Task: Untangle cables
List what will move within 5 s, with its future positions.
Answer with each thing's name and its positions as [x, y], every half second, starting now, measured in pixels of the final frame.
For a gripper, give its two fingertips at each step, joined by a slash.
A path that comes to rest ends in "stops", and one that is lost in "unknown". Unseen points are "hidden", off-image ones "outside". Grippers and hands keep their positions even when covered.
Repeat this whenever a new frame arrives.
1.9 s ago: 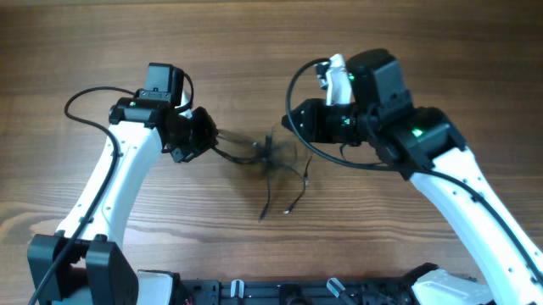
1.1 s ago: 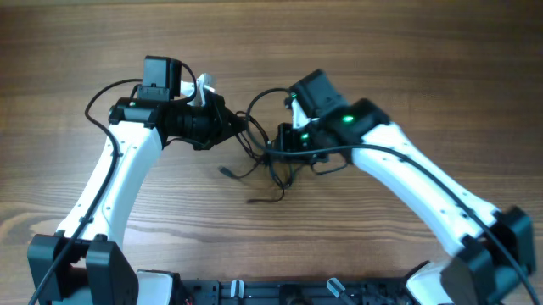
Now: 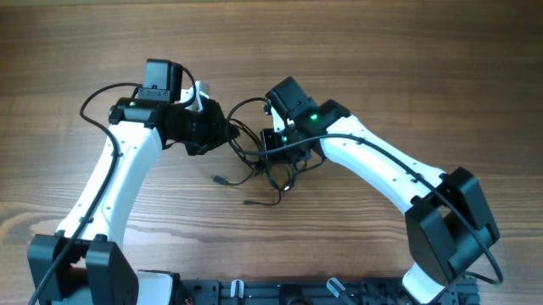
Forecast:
tangled black cables: [264, 161] [260, 161] [259, 161] [250, 159] [247, 161] [243, 162] stops
robot's left gripper: [236, 133]/[237, 132] [236, 133]/[237, 132] [236, 135]/[236, 134] [221, 135]/[222, 135] [213, 130]/[213, 130] stops
robot's right gripper: [262, 157]/[270, 156] [268, 162]/[268, 162] [264, 182]/[286, 178] [262, 174]/[273, 171] [282, 168]/[299, 167] [278, 172]/[290, 174] [270, 182]/[281, 185] [262, 180]/[273, 184] [261, 181]/[273, 185] [280, 183]/[294, 187] [267, 181]/[282, 185]

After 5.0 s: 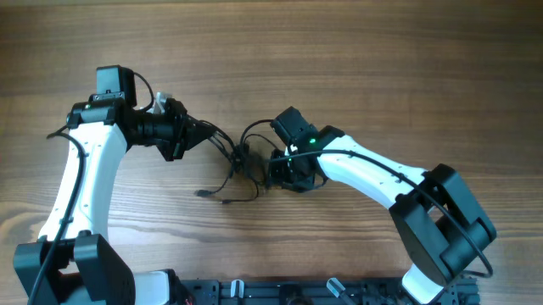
tangled black cables: [241, 162] [241, 162] [240, 162] [235, 164] [231, 166] [231, 163] [233, 163] [233, 163] [234, 164] [236, 163] [241, 160]
robot's left gripper: [214, 131]/[214, 131] [214, 131]/[214, 131] [214, 131]/[214, 131] [214, 131]/[214, 131] [208, 134]/[208, 133] [206, 134]/[207, 133] [206, 134]/[207, 133] [205, 135]/[206, 133] [200, 132]/[200, 130] stops
robot's right gripper: [267, 181]/[282, 185] [263, 175]/[277, 180] [247, 171]/[263, 175] [235, 180]/[236, 180] [225, 188]/[226, 188] [242, 184]/[260, 183] [248, 176]/[249, 176] [259, 168]/[259, 168] [266, 174]/[267, 174] [248, 191]/[249, 191] [253, 171]/[282, 161]

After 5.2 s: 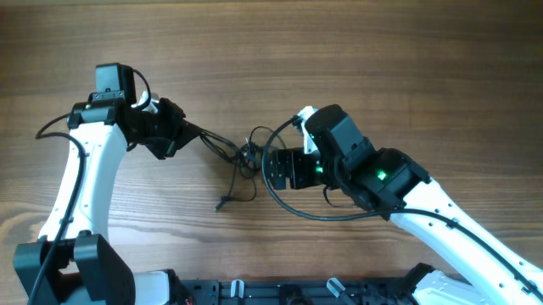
tangled black cables: [243, 158] [238, 158] [233, 158] [235, 158] [236, 158] [238, 159] [240, 160] [241, 146] [243, 110] [267, 141] [253, 148]
robot's left gripper: [198, 132]/[199, 130] [210, 123]/[210, 122] [204, 127]/[205, 125] [207, 135]/[209, 132] [208, 136]/[211, 132] [208, 136]/[211, 132] [208, 136]/[211, 132] [207, 136]/[211, 132] [216, 138]/[220, 134] stops
robot's right gripper: [264, 167]/[300, 161] [265, 169]/[300, 167] [255, 176]/[281, 171] [274, 153]/[289, 159] [264, 158]/[277, 164] [267, 157]/[274, 161] [264, 165]/[265, 165] [281, 134]/[282, 134] [246, 106]/[246, 106] [246, 102]/[247, 102] [233, 95]/[234, 94]

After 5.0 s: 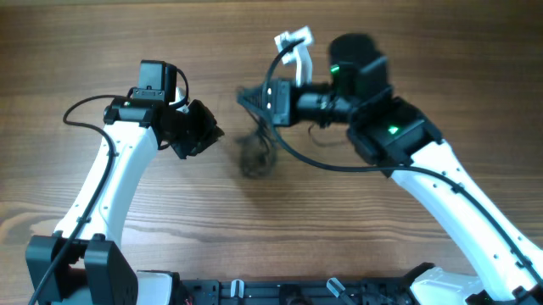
tangled black cables: [257, 148] [238, 137] [256, 116] [256, 121] [253, 130] [257, 149] [260, 151] [262, 151] [268, 152] [269, 152] [274, 152]
robot's left gripper: [217, 137]/[221, 133] [217, 138]/[222, 132] [217, 138]/[222, 131] [217, 137]/[222, 130] [216, 137]/[222, 130] [217, 135]/[222, 129] [222, 138]/[228, 132] [229, 163]/[248, 153] [238, 166]/[260, 158] [238, 168]/[259, 161] [251, 174]/[274, 169]
robot's right gripper: [236, 97]/[236, 96] [260, 113]/[260, 113] [278, 122]/[279, 122] [257, 142]/[257, 142] [247, 104]/[250, 104] [280, 129]/[303, 132] [287, 126]/[327, 132] [279, 137]/[318, 142] stops

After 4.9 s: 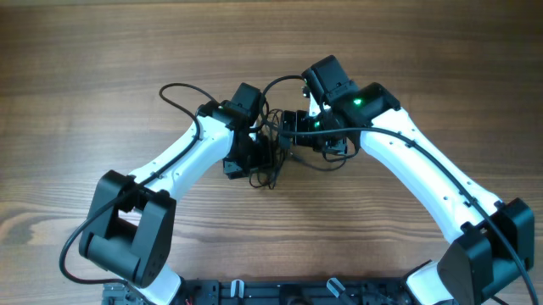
tangled black cables: [273, 152] [276, 151] [279, 151] [281, 151] [282, 151] [282, 151] [283, 152] [283, 153] [285, 156] [287, 168] [284, 168]
robot's left gripper: [249, 174]/[273, 169] [269, 177]/[288, 174] [292, 177]/[292, 177] [269, 160]/[277, 153] [263, 178]/[276, 175] [271, 175]/[285, 171] [276, 172]/[287, 168] [281, 173]/[289, 171] [291, 166]/[291, 166] [292, 126]/[292, 126] [269, 105]/[269, 105]
robot's right gripper: [278, 140]/[316, 145] [279, 140]/[316, 145] [279, 137]/[317, 142] [273, 141]/[313, 145] [269, 146]/[309, 149] [270, 142]/[310, 146] [267, 138]/[307, 142] [275, 139]/[315, 143] [279, 136]/[320, 141] [272, 142]/[308, 145] [280, 158]/[281, 158]

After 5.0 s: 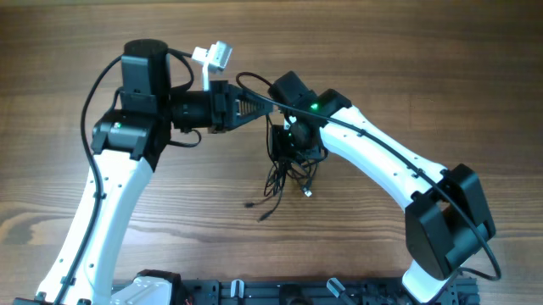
tangled black cables: [284, 168] [300, 155] [292, 144] [250, 141] [266, 139] [255, 158] stops
robot's left gripper: [269, 105]/[269, 105] [236, 110]/[236, 110] [214, 124]/[214, 124] [210, 124]/[210, 124] [233, 113]/[234, 113] [220, 123]/[221, 123] [217, 125]/[217, 125] stops
robot's right gripper: [280, 158]/[281, 158] [309, 143]/[309, 143] [312, 103]/[324, 107] [316, 113]/[323, 115] [287, 133]/[302, 136] [277, 155]/[291, 158] [264, 167]/[284, 169] [257, 173]/[272, 175] [265, 170]/[266, 170] [260, 146]/[282, 151] [264, 156]/[279, 165]

